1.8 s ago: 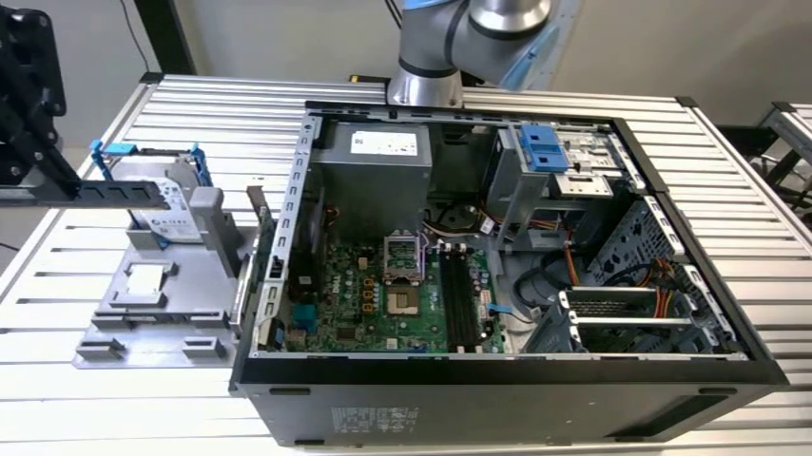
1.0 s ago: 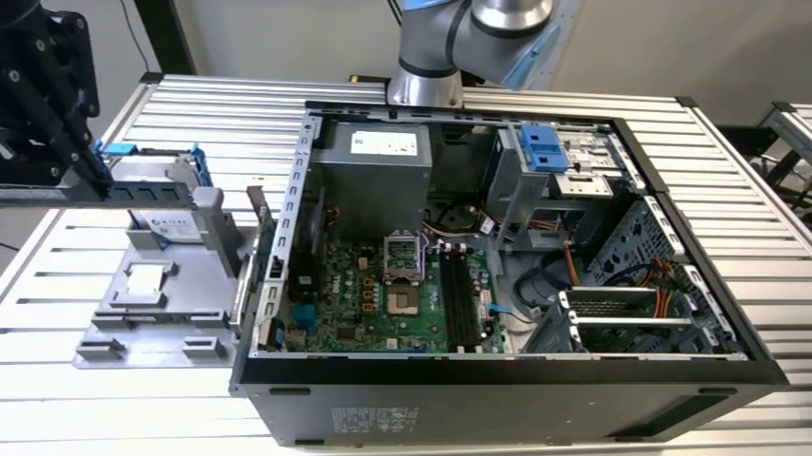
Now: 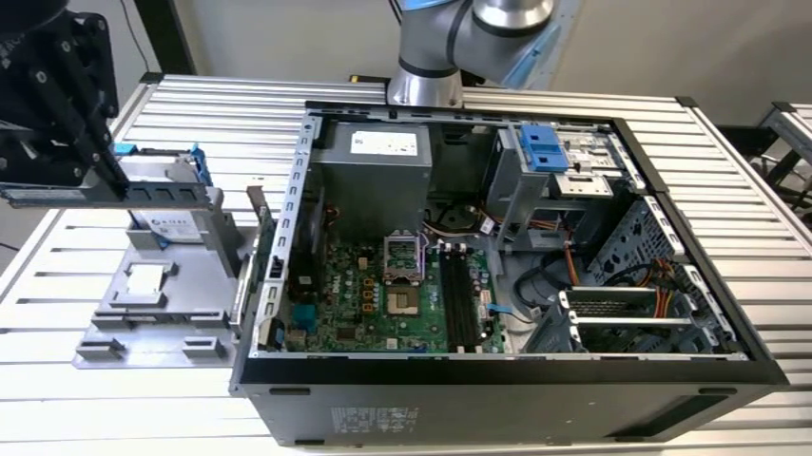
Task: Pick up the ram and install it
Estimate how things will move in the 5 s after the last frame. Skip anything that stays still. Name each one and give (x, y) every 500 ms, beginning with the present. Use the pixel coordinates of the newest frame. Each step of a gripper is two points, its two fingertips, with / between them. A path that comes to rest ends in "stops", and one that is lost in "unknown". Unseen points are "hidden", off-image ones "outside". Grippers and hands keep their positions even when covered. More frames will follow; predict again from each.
RAM stick: (107, 196) (133, 196) (160, 197) (186, 198) (211, 198) (235, 198) (258, 198) (282, 199) (308, 199) (329, 199) (344, 198)
gripper: (115, 191)/(115, 191) (142, 191)/(142, 191) (171, 192)/(171, 192) (199, 193)/(199, 193) (224, 193)/(224, 193) (247, 194)/(247, 194) (270, 194)/(270, 194) (294, 195)/(294, 195) (317, 195)/(317, 195) (339, 196)/(339, 196) (357, 196)/(357, 196)

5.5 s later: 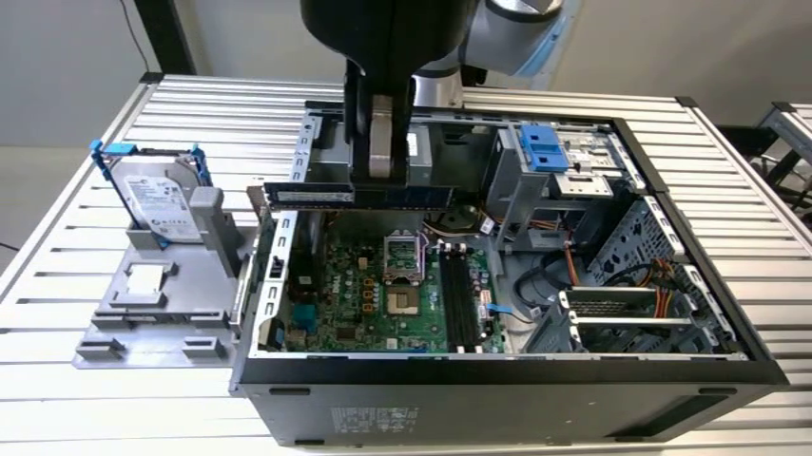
RAM stick: (359, 198) (374, 196) (385, 195) (395, 193) (406, 189) (416, 183) (427, 177) (438, 170) (450, 163) (464, 160) (479, 156)
gripper: (371, 195)/(371, 195) (383, 194)/(383, 194) (393, 193)/(393, 193) (404, 192)/(404, 192) (415, 190)/(415, 190) (421, 181)/(421, 181) (427, 171)/(427, 171) (440, 166)/(440, 166) (454, 162)/(454, 162) (469, 158)/(469, 158) (483, 155)/(483, 155)

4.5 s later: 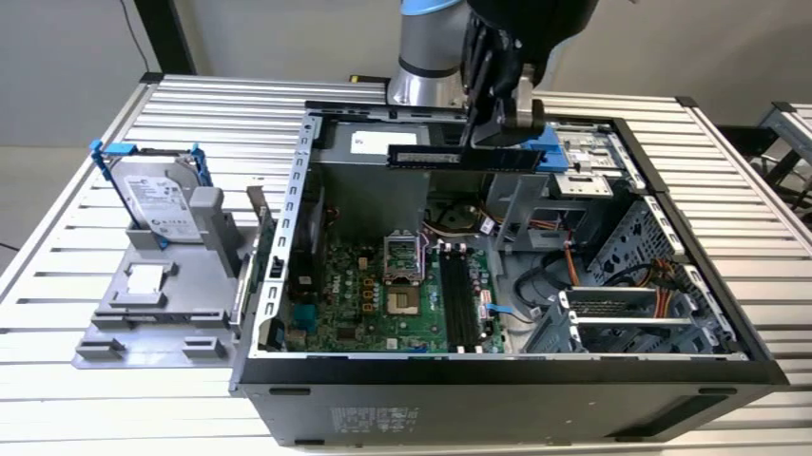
RAM stick: (464, 160) (479, 156) (493, 153) (506, 151) (518, 150) (530, 149) (542, 148) (552, 148) (555, 149) (548, 152) (539, 154)
gripper: (469, 158)/(469, 158) (483, 155)/(483, 155) (497, 152)/(497, 152) (510, 149)/(510, 149) (522, 148)/(522, 148) (533, 147)/(533, 147) (545, 147)/(545, 147) (556, 146)/(556, 146) (563, 146)/(563, 146) (555, 149)/(555, 149) (543, 152)/(543, 152)

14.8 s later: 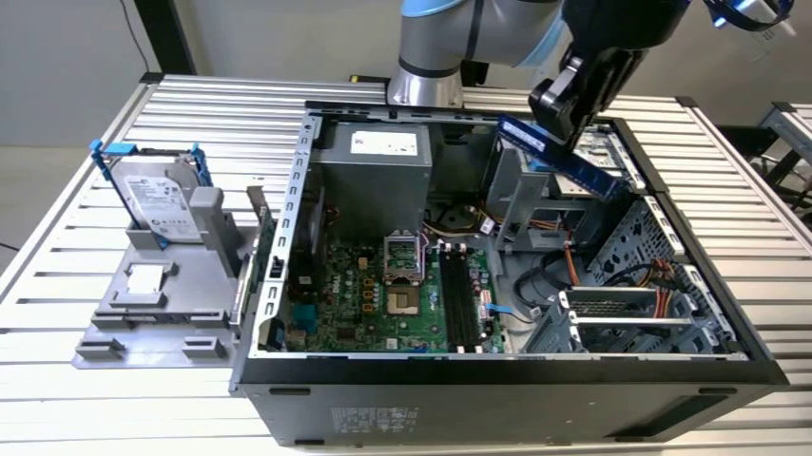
RAM stick: (560, 158) (553, 159) (547, 160) (542, 160) (535, 160) (530, 160) (526, 160) (521, 160) (516, 161) (511, 162) (506, 162)
gripper: (556, 155)/(556, 155) (553, 155)/(553, 155) (545, 156)/(545, 156) (540, 157)/(540, 157) (534, 158)/(534, 158) (528, 158)/(528, 158) (523, 159)/(523, 159) (518, 159)/(518, 159) (513, 160)/(513, 160) (508, 160)/(508, 160) (503, 160)/(503, 160)

